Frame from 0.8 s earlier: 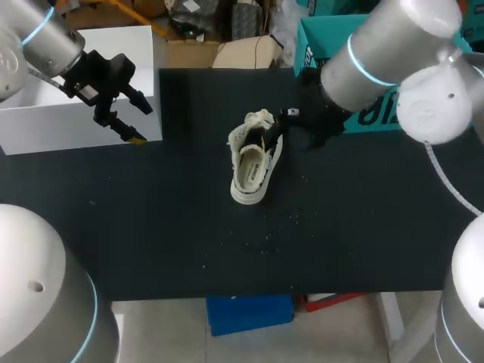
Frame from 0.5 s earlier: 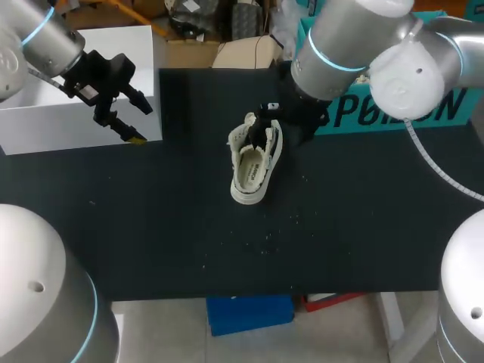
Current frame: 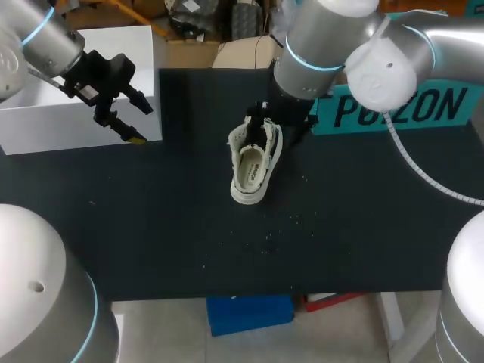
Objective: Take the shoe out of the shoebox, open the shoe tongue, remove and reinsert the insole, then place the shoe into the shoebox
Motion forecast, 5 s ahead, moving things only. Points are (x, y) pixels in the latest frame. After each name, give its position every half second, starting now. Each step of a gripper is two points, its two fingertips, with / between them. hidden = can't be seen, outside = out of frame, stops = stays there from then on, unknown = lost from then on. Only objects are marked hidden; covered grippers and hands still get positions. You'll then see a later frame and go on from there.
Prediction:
black and white canvas sneaker: (256, 157) (256, 157) (255, 157) (255, 157) (254, 151) (255, 135) (265, 113) (275, 91) (324, 54) (367, 31) (386, 26)
robot's right gripper: (253, 143)/(284, 147) (260, 139)/(281, 141) (264, 150)/(281, 151) (267, 159)/(282, 160) (270, 161)/(270, 161) (267, 128)/(268, 128) (282, 81)/(282, 81) (282, 77)/(282, 76) (326, 39)/(326, 38) (380, 12)/(380, 12) (386, 16)/(386, 15)

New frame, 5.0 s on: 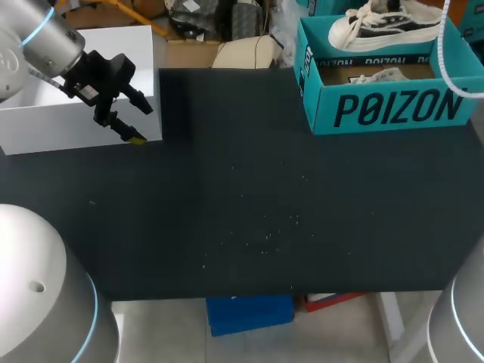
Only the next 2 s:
black and white canvas sneaker: (386, 26) (382, 39) (375, 57) (375, 67) (374, 69)
robot's right gripper: (386, 16)/(386, 15) (382, 30)/(382, 30) (375, 45)/(375, 45) (373, 55)/(373, 55) (373, 44)/(371, 34)

